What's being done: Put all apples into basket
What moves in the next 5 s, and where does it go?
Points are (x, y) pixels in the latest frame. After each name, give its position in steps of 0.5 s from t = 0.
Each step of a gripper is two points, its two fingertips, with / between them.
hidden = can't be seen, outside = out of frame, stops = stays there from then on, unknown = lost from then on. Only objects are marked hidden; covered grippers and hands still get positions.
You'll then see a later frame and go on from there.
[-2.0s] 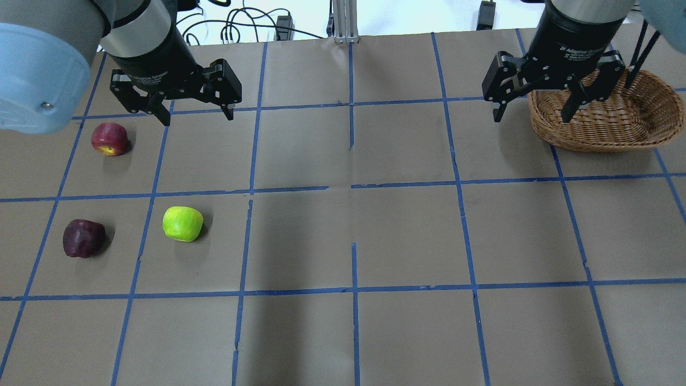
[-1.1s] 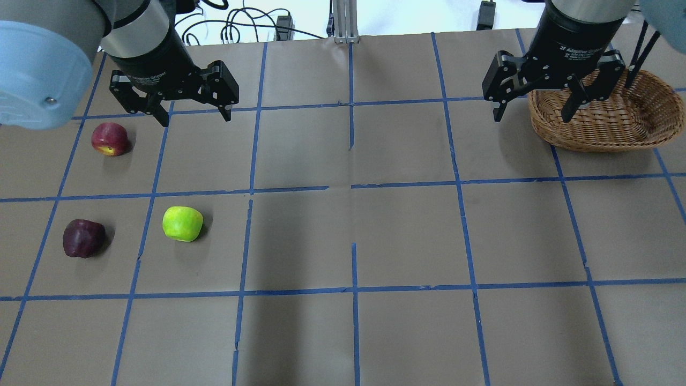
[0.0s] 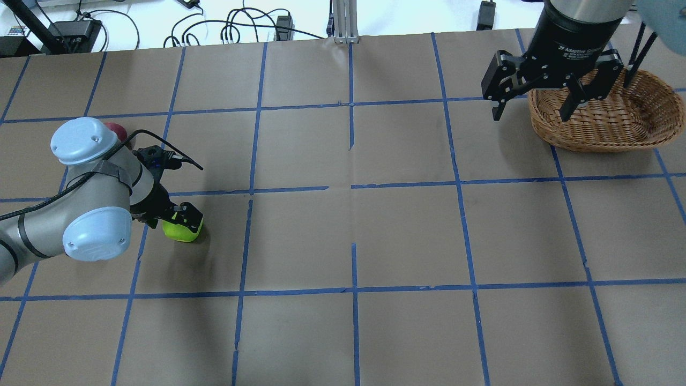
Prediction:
green apple: (183, 223) (189, 218) (229, 184) (325, 177) (345, 180) (343, 179) (343, 179) (343, 179) (343, 181) (389, 140) (528, 84)
robot's left gripper: (159, 224)/(196, 228) (169, 222)/(204, 223) (217, 190)/(249, 181) (315, 186)/(342, 166) (327, 186)/(357, 163) (270, 153)/(307, 136) (156, 138)/(200, 140) (76, 154)/(117, 166) (58, 196)/(92, 208) (71, 228)/(101, 239) (81, 235)/(110, 245)
robot's right gripper: (497, 117)/(559, 118) (493, 124)/(553, 125) (490, 133)/(548, 134) (487, 129)/(543, 130) (472, 119)/(521, 119) (422, 132)/(465, 127) (343, 164)/(382, 153) (324, 186)/(361, 173) (326, 189)/(358, 177) (368, 143)/(402, 133) (518, 83)/(557, 74)

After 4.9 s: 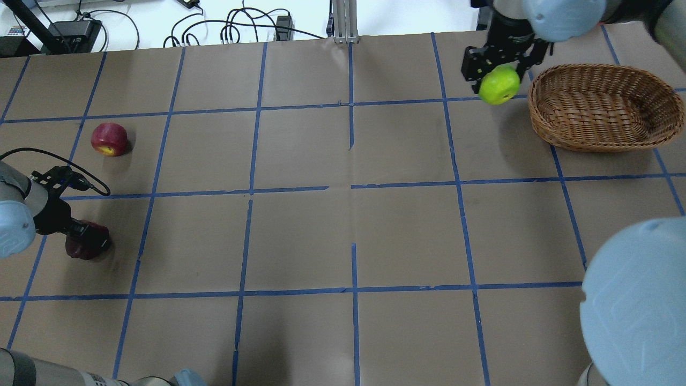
green apple: (498, 85) (601, 84) (627, 94) (641, 106) (650, 115) stops
dark purple apple: (87, 240) (90, 232) (164, 213) (250, 193) (318, 177) (334, 175) (335, 179) (335, 182) stops
robot's left gripper: (79, 235)/(108, 246) (87, 230)/(112, 235) (133, 192)/(162, 189) (237, 185)/(264, 170) (315, 189)/(335, 164) (337, 186)/(354, 152) (287, 156)/(312, 125) (173, 134)/(211, 119) (103, 116)/(138, 118) (86, 124)/(117, 131) (94, 134)/(124, 141)
robot's right gripper: (477, 91)/(515, 83) (585, 85)/(623, 75) (624, 105)/(662, 97) (633, 109)/(675, 100) (602, 87)/(645, 78) (521, 88)/(559, 75) (424, 119)/(456, 101) (365, 156)/(399, 139) (337, 170)/(375, 163) (318, 179)/(355, 179) (314, 185)/(351, 187)

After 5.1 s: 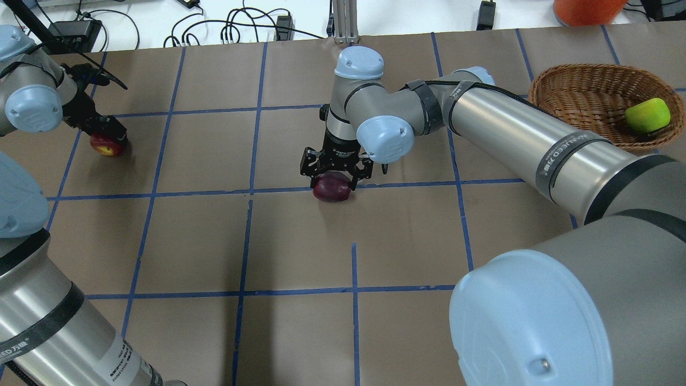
dark purple apple: (332, 187) (336, 178) (385, 148) (507, 98) (592, 94) (610, 103) (600, 98) (600, 100) hidden (601, 104) (601, 104)
red and yellow apple: (108, 139) (125, 141) (179, 142) (281, 145) (343, 178) (350, 181) (345, 186) (347, 184) (347, 184) (348, 185) (353, 180)
robot's left gripper: (95, 135)/(124, 142) (104, 141)/(130, 141) (161, 146)/(190, 136) (268, 149)/(296, 135) (326, 182)/(353, 168) (321, 174)/(357, 157) (256, 150)/(302, 140) (194, 137)/(247, 135) (169, 137)/(224, 135) (152, 119)/(209, 117) (156, 104)/(212, 100)
robot's right gripper: (314, 186)/(351, 188) (317, 185)/(352, 188) (359, 143)/(396, 148) (487, 93)/(528, 96) (571, 94)/(612, 94) (595, 98)/(638, 96) (563, 86)/(607, 80) (442, 104)/(481, 92) (349, 158)/(386, 147) (330, 191)/(365, 180) (332, 195)/(364, 185)

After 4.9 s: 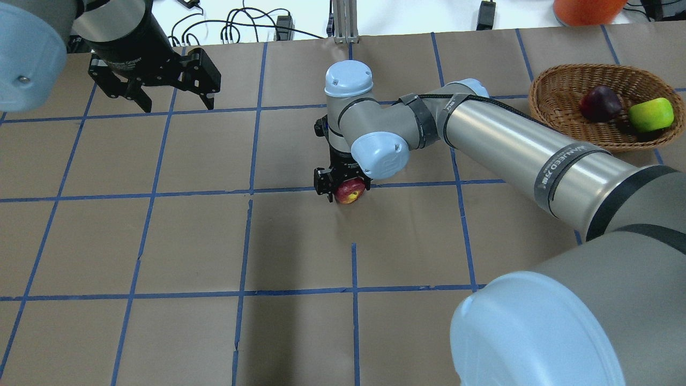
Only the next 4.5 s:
red and yellow apple: (349, 187) (374, 157) (482, 91) (540, 100) (578, 110) (578, 113) stops
robot's right gripper: (332, 199)/(366, 188) (349, 168)/(379, 162) (459, 99)/(493, 97) (547, 102)/(580, 100) (561, 112)/(596, 108) (572, 94)/(617, 88) (530, 93)/(583, 90) (498, 132)/(557, 132) (494, 137)/(554, 138) (494, 141)/(554, 141)

